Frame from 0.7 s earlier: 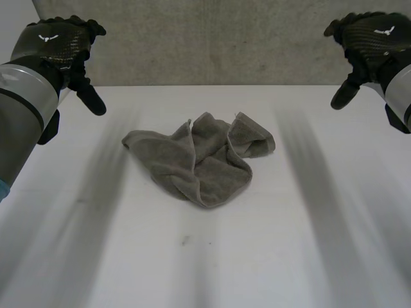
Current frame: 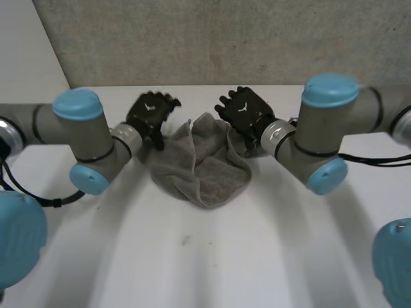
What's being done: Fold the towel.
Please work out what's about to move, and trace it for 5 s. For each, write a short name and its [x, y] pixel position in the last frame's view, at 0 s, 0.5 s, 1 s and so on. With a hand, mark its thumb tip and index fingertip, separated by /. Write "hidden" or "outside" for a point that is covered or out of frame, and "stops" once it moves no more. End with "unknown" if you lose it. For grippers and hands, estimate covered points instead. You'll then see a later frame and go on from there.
gray towel: [200, 158] [211, 172] [223, 186] [228, 192] [227, 193] [227, 193] [227, 193] [227, 193] [226, 193] [223, 193] [219, 194]
left hand: [160, 147]/[179, 104] [134, 159]/[148, 121] [109, 171]/[118, 137] [131, 208]/[151, 152] [148, 226]/[173, 175] [154, 222]/[177, 180] [156, 211]/[182, 181] [158, 204]/[184, 184] [153, 206]/[174, 194] [144, 202]/[159, 195] [128, 205]/[144, 197]
right hand: [249, 146]/[217, 109] [287, 160]/[261, 134] [325, 174]/[305, 158] [332, 188]/[317, 175] [328, 199]/[315, 184] [327, 204]/[315, 188] [326, 206]/[315, 190] [325, 208]/[314, 192] [324, 209]/[313, 194] [325, 210]/[313, 196] [324, 213]/[314, 200]

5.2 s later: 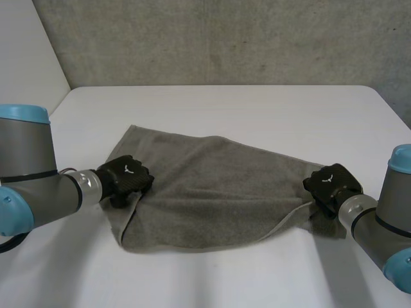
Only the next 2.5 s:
gray towel: [217, 194] [215, 194] [220, 188] [221, 136] [221, 84] [222, 32]
left hand: [122, 205]/[140, 196] [116, 209]/[134, 198] [103, 184]/[118, 176] outside outside outside
right hand: [324, 214]/[313, 200] [324, 214]/[313, 201] [340, 189]/[328, 177] outside outside outside

